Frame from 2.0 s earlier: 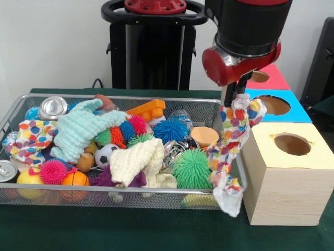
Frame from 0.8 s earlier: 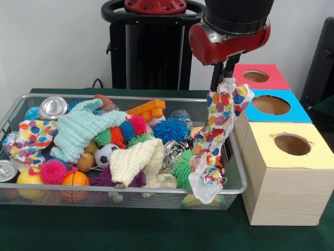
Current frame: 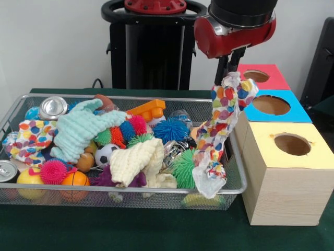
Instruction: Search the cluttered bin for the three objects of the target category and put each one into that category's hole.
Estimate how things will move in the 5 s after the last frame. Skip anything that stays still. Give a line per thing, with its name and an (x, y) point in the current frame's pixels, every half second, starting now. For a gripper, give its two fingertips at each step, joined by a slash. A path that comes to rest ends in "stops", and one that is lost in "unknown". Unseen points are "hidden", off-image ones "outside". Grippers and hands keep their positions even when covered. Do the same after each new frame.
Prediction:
polka-dot paper napkin: (220, 129) (240, 113) (256, 100) (261, 91) (267, 77) (275, 68) (279, 61) (286, 56) (289, 56) (289, 62) (289, 71)
gripper: (224, 82)/(224, 82) (243, 66)/(243, 66) (257, 53)/(257, 53) (257, 43)/(257, 43) (270, 27)/(270, 27) (280, 18)/(280, 18) (285, 15)/(285, 15) (288, 13)/(288, 13) (294, 12)/(294, 12) (293, 22)/(293, 22) (296, 32)/(296, 32)

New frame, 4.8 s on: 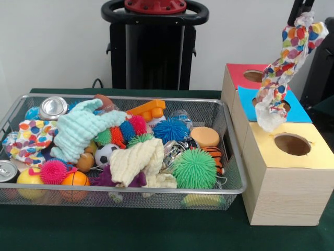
polka-dot paper napkin: (288, 66) (290, 76) (297, 81) (307, 83) (312, 85) (312, 94) (310, 105) (307, 112) (304, 112) (300, 115) (297, 120)
gripper: (293, 25)/(293, 25) (298, 34)/(298, 34) (310, 39)/(310, 39) (326, 39)/(326, 39) (332, 38)/(332, 38) outside outside (333, 75)/(333, 75) (320, 79)/(320, 79) (304, 86)/(304, 86) (297, 97)/(297, 97)

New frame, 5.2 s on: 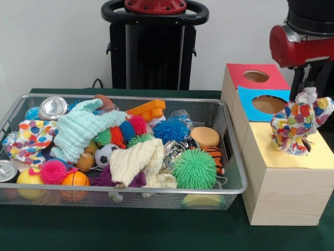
polka-dot paper napkin: (297, 121) (300, 122) (300, 121) (296, 123) (285, 127) (281, 129) (287, 130) (300, 130) (303, 132) (299, 134) (292, 136)
gripper: (296, 101)/(296, 101) (302, 102)/(302, 102) (304, 102)/(304, 102) (294, 104)/(294, 104) (276, 110)/(276, 110) (269, 115)/(269, 115) (283, 117)/(283, 117) (311, 113)/(311, 113) (317, 116)/(317, 116) (308, 125)/(308, 125) (292, 131)/(292, 131)

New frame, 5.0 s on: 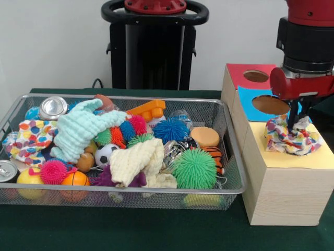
polka-dot paper napkin: (292, 136) (283, 144) (284, 146) (285, 145) (282, 141) (275, 136) (276, 136) (281, 135) (288, 132) (294, 127) (298, 125)
gripper: (292, 131)/(292, 131) (283, 139)/(283, 139) (284, 148)/(284, 148) (289, 146)/(289, 146) (282, 134)/(282, 134) (273, 130)/(273, 130) (279, 136)/(279, 136) (285, 136)/(285, 136) (298, 134)/(298, 134) (313, 131)/(313, 131) (318, 130)/(318, 130)

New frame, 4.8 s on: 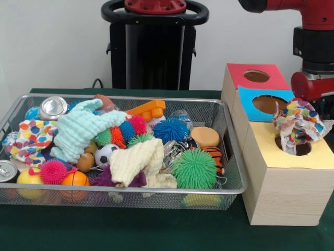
polka-dot paper napkin: (299, 125) (297, 126) (291, 130) (279, 133) (274, 135) (273, 135) (274, 134) (275, 131) (278, 130) stops
gripper: (318, 130)/(318, 130) (317, 130)/(317, 130) (307, 135)/(307, 135) (290, 141)/(290, 141) (281, 147)/(281, 147) (284, 147)/(280, 148) (293, 144)/(279, 146) (296, 132)/(280, 134) (301, 106)/(283, 110) (298, 100)/(298, 100) (304, 89)/(301, 90)

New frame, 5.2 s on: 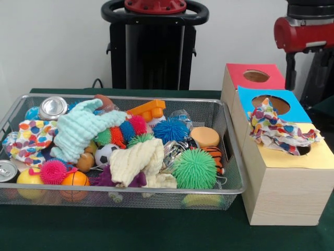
gripper: (311, 84)/(292, 87) (286, 69)/(262, 72) (262, 68)/(236, 70) (260, 70)/(234, 72) (268, 73)/(242, 76) (264, 83)/(239, 86) (257, 94)/(234, 97) (259, 96)/(235, 99) (263, 96)/(240, 100) (268, 98)/(244, 102) (274, 105)/(250, 110)

